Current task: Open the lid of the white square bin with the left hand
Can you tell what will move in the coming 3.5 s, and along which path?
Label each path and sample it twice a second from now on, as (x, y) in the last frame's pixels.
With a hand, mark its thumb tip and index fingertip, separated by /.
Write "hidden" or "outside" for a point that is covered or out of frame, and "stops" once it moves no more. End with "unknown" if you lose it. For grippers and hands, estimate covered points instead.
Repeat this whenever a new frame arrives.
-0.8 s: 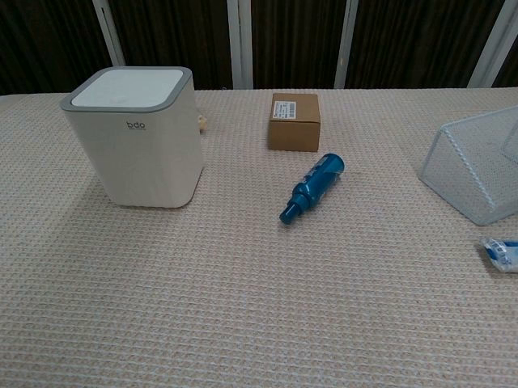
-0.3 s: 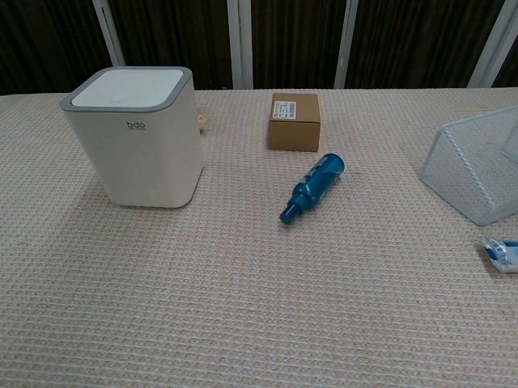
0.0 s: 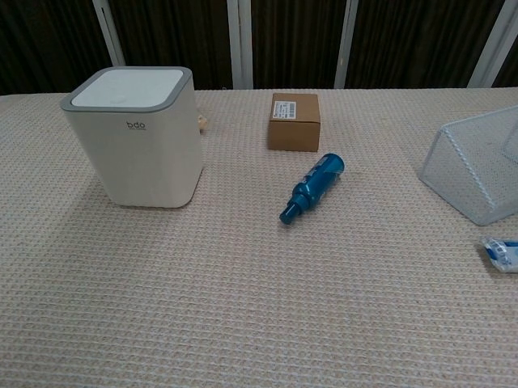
white bin lid: (128, 88) (128, 88) (128, 88) (128, 88) (125, 76) (126, 61) (137, 46) (137, 46)
black robot hand: outside outside (0, 84)/(58, 52) (57, 109)/(106, 78) (65, 101)/(108, 68) (58, 86)/(98, 51) outside outside

